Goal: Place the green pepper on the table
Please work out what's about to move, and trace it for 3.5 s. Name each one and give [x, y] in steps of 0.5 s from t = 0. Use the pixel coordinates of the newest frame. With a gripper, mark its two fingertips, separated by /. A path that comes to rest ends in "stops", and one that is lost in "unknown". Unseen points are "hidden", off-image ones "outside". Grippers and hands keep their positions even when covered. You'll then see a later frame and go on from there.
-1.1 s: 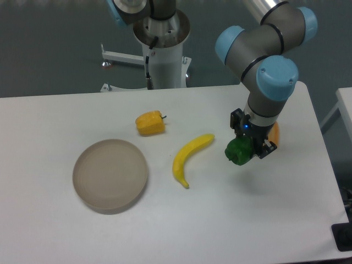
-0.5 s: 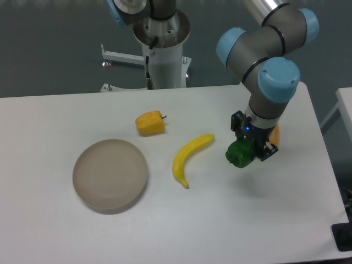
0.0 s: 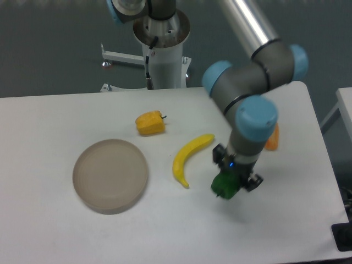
green pepper: [227, 184] [202, 208] [201, 217] [205, 217] stops
gripper: [230, 183]/[229, 182] [208, 204]/[207, 203] [212, 217]/[198, 208] [224, 214]/[196, 197] [258, 184]/[230, 165] [266, 165]/[244, 141] [268, 162]/[247, 138] [266, 162]/[246, 138]

